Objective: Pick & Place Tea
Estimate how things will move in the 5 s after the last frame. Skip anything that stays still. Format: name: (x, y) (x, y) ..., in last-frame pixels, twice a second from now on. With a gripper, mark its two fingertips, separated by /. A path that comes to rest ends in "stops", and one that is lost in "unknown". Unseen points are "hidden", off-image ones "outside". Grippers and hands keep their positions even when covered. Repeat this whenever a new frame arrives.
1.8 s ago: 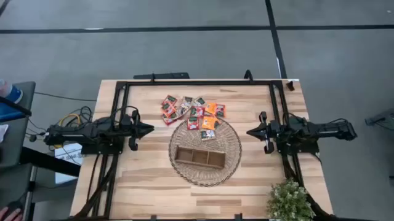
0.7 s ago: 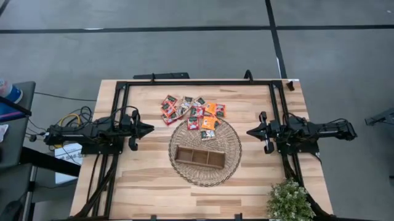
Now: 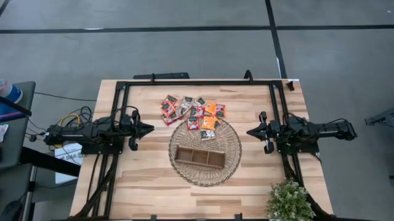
robot's left gripper: (155, 129)/(155, 130) (154, 125)/(154, 126) (156, 127)/(156, 129) (156, 122)/(156, 123) (145, 109)/(144, 110) (143, 105)/(143, 106) (146, 101)/(149, 109) (151, 101)/(154, 109) (152, 104)/(155, 111) (155, 107)/(159, 114) (158, 110)/(162, 117)
robot's right gripper: (246, 133)/(246, 133) (246, 133)/(246, 133) (246, 133)/(246, 133) (249, 130)/(249, 130) (255, 119)/(255, 119) (250, 104)/(250, 104) (234, 100)/(235, 96) (216, 95)/(218, 89) (214, 105)/(217, 98) (221, 116)/(222, 107) (219, 119)/(220, 109)

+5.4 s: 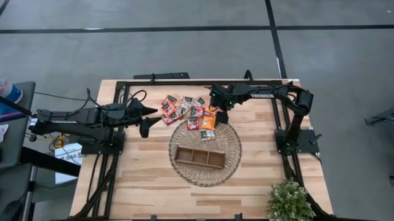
orange tea packet: (219, 110) (217, 111) (213, 111) (210, 110) (199, 112) (188, 114) (182, 117) (178, 119) (176, 119) (175, 120) (174, 124)
robot's left gripper: (159, 111)/(162, 118) (159, 111)/(162, 118) (159, 112)/(162, 119) (159, 111)/(162, 119) (161, 108)/(164, 117) (170, 107)/(173, 117) (175, 113)/(176, 124) (176, 114)/(177, 124) (178, 119)/(178, 122) (178, 120)/(178, 121) (176, 129)/(176, 129)
robot's right gripper: (218, 115)/(221, 106) (219, 117)/(222, 108) (219, 117)/(221, 111) (221, 114)/(222, 113) (211, 108)/(211, 108) (190, 115)/(190, 115) (184, 121)/(184, 121) (182, 124)/(182, 124) (180, 123)/(180, 123) (182, 125)/(181, 121) (189, 126)/(184, 114)

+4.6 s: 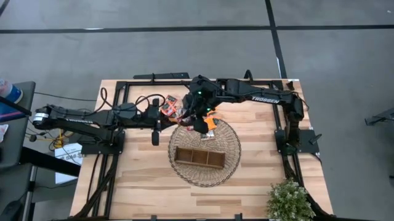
orange tea packet: (175, 120) (174, 125) (174, 129) (174, 135) (173, 138) (172, 141) (172, 141) (173, 142) (173, 141) (180, 139) (190, 139)
robot's left gripper: (178, 122)/(178, 123) (175, 132)/(175, 132) (172, 133)/(172, 133) (174, 137)/(174, 137) (171, 141)/(171, 141) (171, 142)/(171, 141) (170, 143)/(170, 143) (170, 143)/(170, 143) (171, 142)/(171, 142) (174, 137)/(171, 137) (177, 129)/(174, 131)
robot's right gripper: (184, 126)/(183, 118) (189, 125)/(184, 114) (186, 129)/(179, 120) (181, 139)/(173, 130) (179, 142)/(172, 135) (177, 143)/(172, 139) (178, 142)/(175, 140) (178, 141)/(177, 139) (179, 139)/(179, 139) (182, 140)/(182, 140) (202, 141)/(202, 141)

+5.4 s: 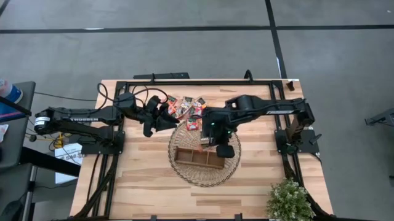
orange tea packet: (201, 147) (205, 149) (209, 152) (212, 153) stops
robot's left gripper: (180, 122)/(177, 126) (167, 112)/(166, 117) (157, 113)/(156, 118) (158, 112)/(157, 116) (158, 111)/(157, 115) (158, 110)/(157, 115) (158, 110)/(157, 115) (158, 110)/(157, 115) (158, 110)/(157, 115) (161, 105)/(162, 110) (159, 101)/(165, 102)
robot's right gripper: (212, 146)/(212, 146) (218, 150)/(218, 149) (216, 153)/(216, 153) (218, 152)/(218, 152) (220, 155)/(220, 155) (220, 151)/(220, 151) (221, 153)/(221, 153) (219, 152)/(219, 151) (220, 152)/(221, 147) (213, 138)/(215, 131) (205, 132)/(206, 125)

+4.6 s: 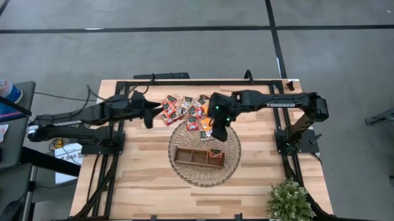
red-orange tea packet: (168, 109) (168, 109) (168, 109) (168, 109) (168, 109) (168, 110) (167, 106) (169, 95) (174, 98) (177, 100) (180, 103)
robot's left gripper: (162, 104)/(165, 108) (160, 100)/(167, 101) (160, 105)/(166, 107) (161, 107)/(167, 108) (163, 107)/(168, 108) (165, 109)/(165, 109) (164, 105)/(164, 105) (166, 92)/(166, 92) (174, 93)/(174, 93) (179, 96)/(179, 96) (182, 97)/(182, 97)
robot's right gripper: (211, 135)/(212, 128) (205, 133)/(206, 125) (204, 138)/(204, 130) (203, 137)/(202, 129) (202, 136)/(202, 127) (202, 135)/(201, 128) (202, 135)/(201, 129) (196, 109)/(198, 103) (190, 95)/(192, 89) (186, 96)/(189, 90) (185, 99)/(188, 93)

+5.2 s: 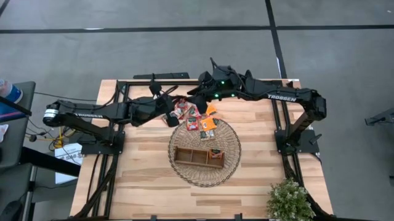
red-orange tea packet: (181, 104) (182, 104) (183, 104) (182, 105) (181, 106) (179, 107) (180, 109) (181, 111) (185, 114) (189, 117) (189, 119)
robot's left gripper: (182, 96)/(182, 96) (183, 96)/(183, 96) (184, 97)/(184, 97) (177, 90)/(180, 95) (174, 98)/(177, 106) (175, 97)/(179, 105) (178, 104)/(180, 110) (179, 107)/(179, 107) (181, 113)/(181, 113) (186, 116)/(186, 116) (186, 117)/(186, 117)
robot's right gripper: (184, 99)/(187, 94) (184, 100)/(186, 95) (185, 100)/(185, 100) (186, 100)/(186, 100) (186, 100)/(186, 100) (185, 106)/(185, 106) (185, 106)/(185, 106) (185, 108)/(185, 106) (194, 109)/(194, 100) (194, 116)/(194, 108) (190, 123)/(190, 116)

